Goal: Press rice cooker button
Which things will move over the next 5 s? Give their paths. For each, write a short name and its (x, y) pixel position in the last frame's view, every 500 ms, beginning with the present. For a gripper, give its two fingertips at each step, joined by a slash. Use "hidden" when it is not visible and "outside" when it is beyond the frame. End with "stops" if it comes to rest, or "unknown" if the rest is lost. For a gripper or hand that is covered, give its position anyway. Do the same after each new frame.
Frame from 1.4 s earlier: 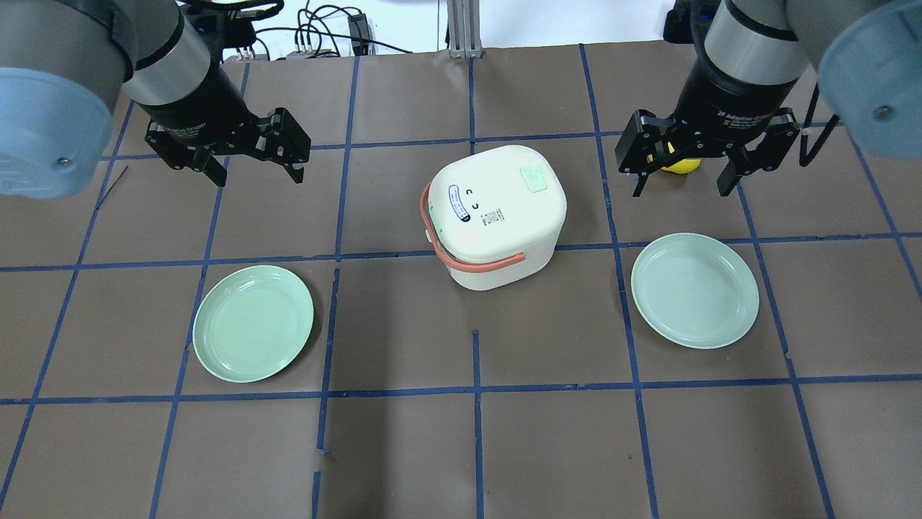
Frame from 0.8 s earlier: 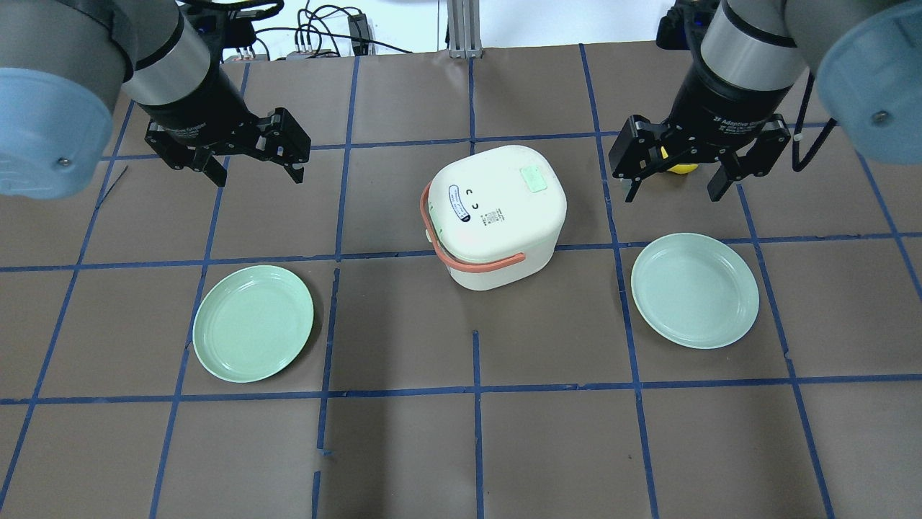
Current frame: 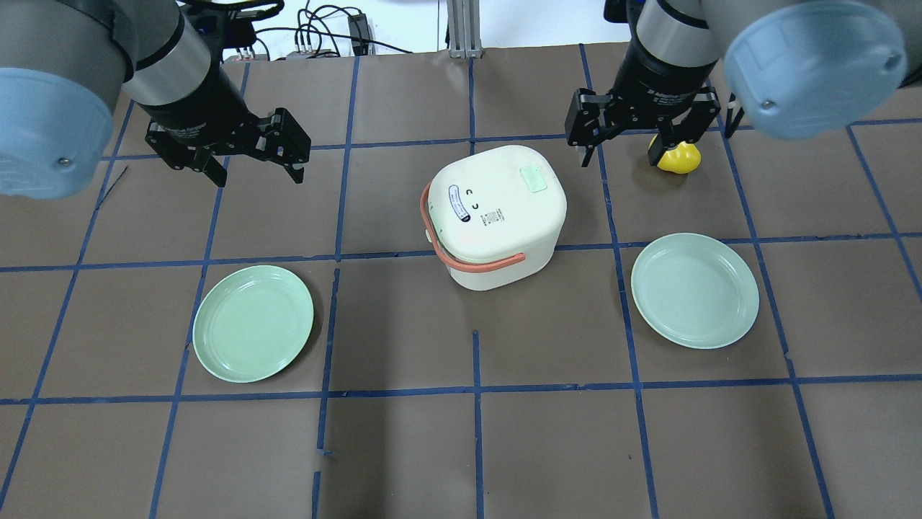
white rice cooker lid: (497, 199) (497, 199) (497, 199) (497, 199) (497, 199) (497, 199) (497, 199) (497, 199) (497, 192) (436, 177) (440, 176)
robot's right gripper: (587, 159)/(653, 159) (563, 160)/(580, 160) (565, 170)/(565, 170) (549, 168)/(550, 168) (541, 171)/(543, 171) (538, 174)/(541, 174) (538, 174)/(541, 174) (537, 175)/(541, 175) (537, 161)/(544, 161) (528, 101)/(579, 104) (540, 86)/(623, 87)

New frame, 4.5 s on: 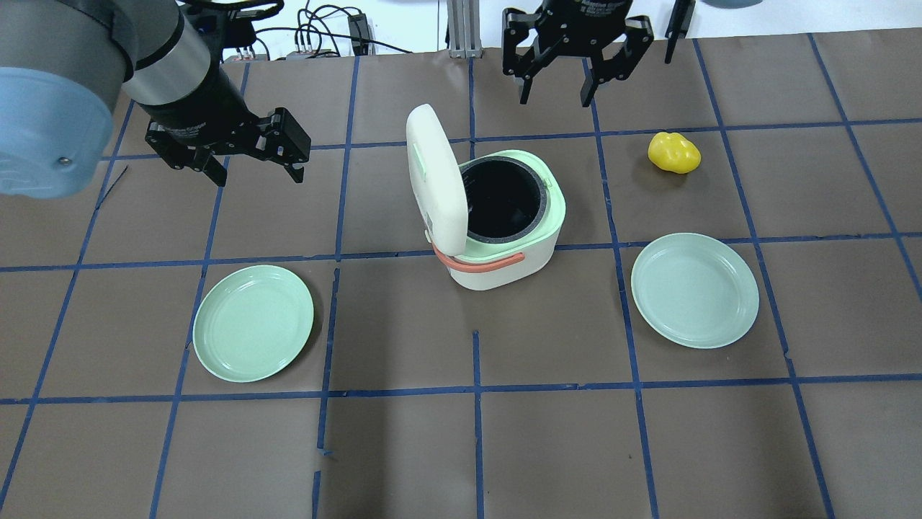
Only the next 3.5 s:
robot's right gripper: (528, 101)/(579, 104) (540, 86)/(623, 87) (581, 100)/(661, 97) (625, 162)/(705, 159) (655, 170)/(736, 171) stops

